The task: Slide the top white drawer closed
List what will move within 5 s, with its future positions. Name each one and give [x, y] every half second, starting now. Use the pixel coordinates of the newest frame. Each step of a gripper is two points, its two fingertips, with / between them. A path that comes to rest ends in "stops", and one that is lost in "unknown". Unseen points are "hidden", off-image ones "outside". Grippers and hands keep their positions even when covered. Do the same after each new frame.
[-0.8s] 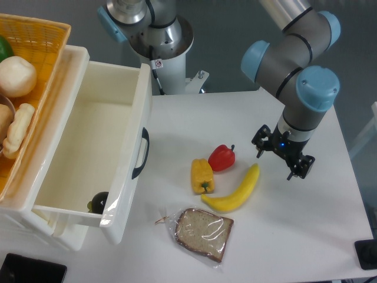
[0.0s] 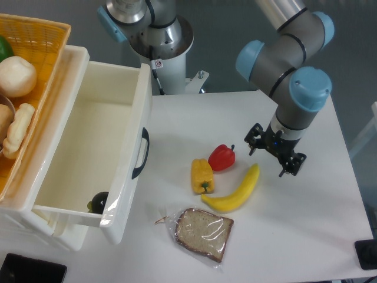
white drawer with black handle: [92, 149] [92, 149] [92, 149] [92, 149] [92, 149] [88, 148] [75, 145] [58, 144] [44, 142] [40, 141] [39, 141]
gripper: [280, 173]/[253, 154] [256, 168]/[229, 150] [216, 170]/[210, 166] [189, 166]/[188, 166] [156, 165]/[155, 164] [147, 159]/[146, 159] [136, 155]/[135, 155] [119, 155]/[118, 154] [103, 153]/[102, 153] [100, 154]/[99, 153] [101, 155]/[99, 154]

